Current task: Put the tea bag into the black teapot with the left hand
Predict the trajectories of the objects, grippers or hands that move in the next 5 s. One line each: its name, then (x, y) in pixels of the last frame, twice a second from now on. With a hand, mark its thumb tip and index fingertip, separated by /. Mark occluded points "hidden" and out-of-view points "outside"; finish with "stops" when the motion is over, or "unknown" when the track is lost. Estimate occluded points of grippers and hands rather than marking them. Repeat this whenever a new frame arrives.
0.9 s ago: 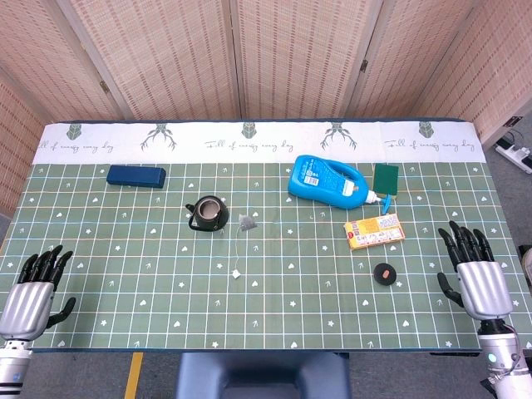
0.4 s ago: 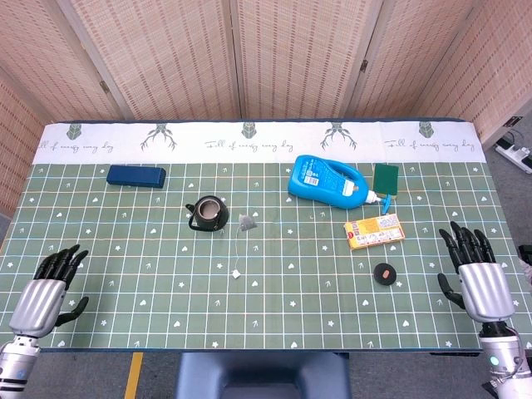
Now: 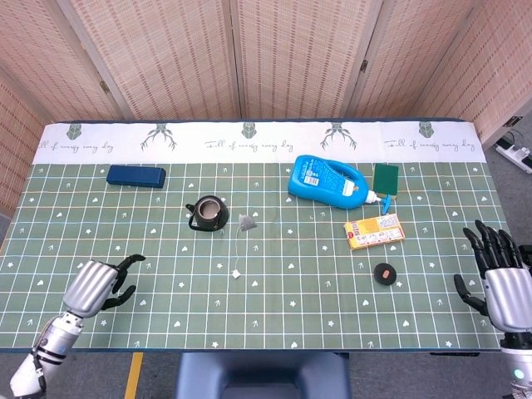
tea bag: (247, 223) (247, 223) (247, 223) (247, 223) (247, 223) (247, 223) (247, 223) (247, 223) (247, 223) (247, 223) (221, 236)
left robot hand: (134, 287)/(145, 259) (167, 278)/(177, 259) (194, 279)/(203, 263) (214, 280)/(223, 267) (226, 281)/(234, 268) (233, 280)/(239, 270) (235, 278)/(239, 270) (237, 276)/(239, 272) (230, 264)/(231, 259) (221, 236)/(223, 231) (224, 210)/(225, 204)
right robot hand: (457, 276)/(465, 229) (470, 275)/(483, 227) (476, 280)/(493, 231) (484, 286)/(504, 237) (494, 288)/(517, 242) (500, 288)/(522, 247) (501, 289)/(521, 247) (503, 289)/(521, 247) (503, 289)/(521, 247) (505, 282)/(526, 242) (512, 275)/(530, 231)

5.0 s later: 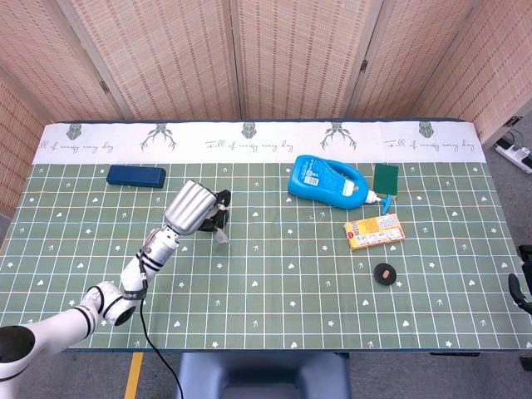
tea bag: (221, 236) (240, 193) (199, 214) (207, 206) (209, 209) stops
left robot hand: (224, 210)/(225, 204) (218, 185)/(220, 180) (200, 179)/(202, 173) (198, 187)/(200, 182) (185, 230)/(188, 224) (182, 235)/(192, 209) (179, 236)/(194, 202) (182, 234)/(200, 201) (186, 232)/(205, 202) (189, 233)/(207, 205) (193, 235)/(210, 208)
right robot hand: (512, 275)/(530, 231) (511, 272)/(530, 224) (505, 267)/(530, 219) (501, 264)/(528, 216) (496, 264)/(522, 215) (494, 263)/(519, 214) (493, 262)/(516, 213) (493, 261)/(517, 212) (495, 260)/(519, 211) (497, 260)/(522, 211) (500, 259)/(525, 210)

